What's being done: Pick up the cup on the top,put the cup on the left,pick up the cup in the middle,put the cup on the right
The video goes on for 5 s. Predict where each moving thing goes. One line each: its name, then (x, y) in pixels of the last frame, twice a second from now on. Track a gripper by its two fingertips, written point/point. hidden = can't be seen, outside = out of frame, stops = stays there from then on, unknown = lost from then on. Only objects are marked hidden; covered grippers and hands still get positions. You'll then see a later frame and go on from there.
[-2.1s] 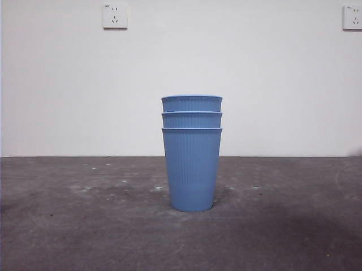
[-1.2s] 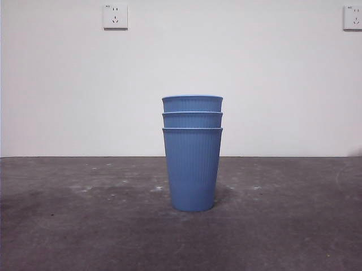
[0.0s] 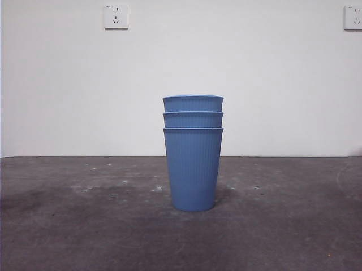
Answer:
blue ribbed cup: (192, 136) (192, 136) (192, 136) (192, 136) (192, 136) (192, 136) (189, 134) (188, 126) (170, 64) (132, 37) (110, 96)
left gripper: outside (60, 15)/(97, 1) (133, 75)/(174, 48) (150, 110)/(188, 95) (157, 117)/(186, 106) (165, 116)/(176, 111) (167, 114)/(170, 112) (166, 107)/(169, 105) (161, 72)/(165, 70) outside (92, 73)/(96, 71)

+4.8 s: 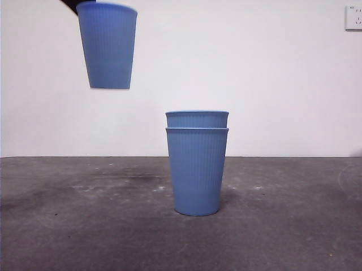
blue ribbed cup: (108, 45) (111, 141) (111, 156) (111, 165) stops
blue ribbed cup: (196, 153) (196, 153) (196, 153) (196, 153) (196, 153) (194, 153) (194, 150) (196, 113) (250, 46) (264, 139) (263, 166)
blue ribbed cup: (196, 170) (196, 170) (196, 170) (196, 170) (196, 170) (194, 170) (193, 170) (190, 170) stops
left gripper: (89, 24)/(93, 22) (94, 115)/(99, 113) (91, 127)/(103, 124) (86, 121)/(103, 118) outside outside outside outside outside outside outside
right gripper: outside (268, 5)/(313, 14) (250, 30)/(296, 59) (229, 48)/(276, 87) (215, 84)/(248, 106) (213, 115)/(226, 121) (216, 115)/(221, 118) (219, 79)/(223, 81) (272, 9)/(277, 11) (282, 104)/(286, 106) (275, 128)/(295, 135)

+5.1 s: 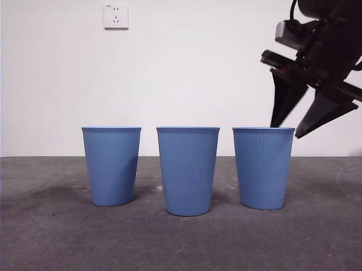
right gripper: (272, 129)/(297, 137) (297, 0)/(333, 24) outside outside outside outside outside outside outside outside outside

